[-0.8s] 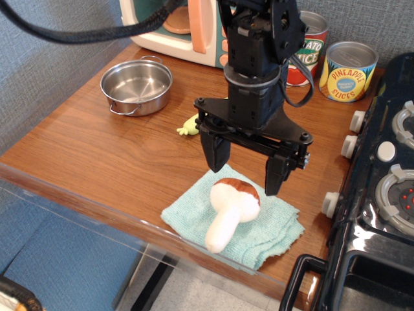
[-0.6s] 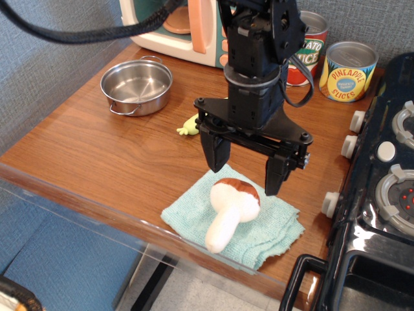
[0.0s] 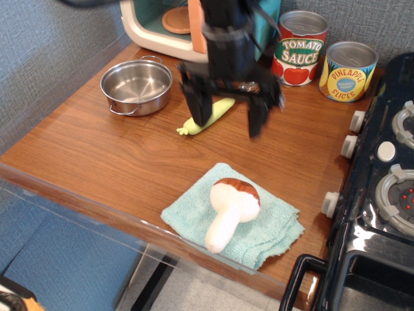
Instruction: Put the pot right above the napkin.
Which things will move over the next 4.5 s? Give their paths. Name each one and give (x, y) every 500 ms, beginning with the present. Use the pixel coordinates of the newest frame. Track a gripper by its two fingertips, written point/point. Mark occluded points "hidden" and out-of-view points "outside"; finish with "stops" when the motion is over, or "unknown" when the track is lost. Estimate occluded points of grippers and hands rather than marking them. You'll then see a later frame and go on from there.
small steel pot: (136, 87) (136, 87) (136, 87) (136, 87) (133, 85) (171, 88) (247, 112) (284, 132) stops
black robot gripper: (201, 126)/(254, 137) (169, 81)/(213, 86) (149, 84)/(190, 90) (156, 95)/(180, 101) (160, 92)/(173, 96) (203, 97)/(212, 100) (278, 128)/(287, 132) (310, 152)/(319, 158) (302, 140)/(331, 151) (291, 122)/(342, 137)

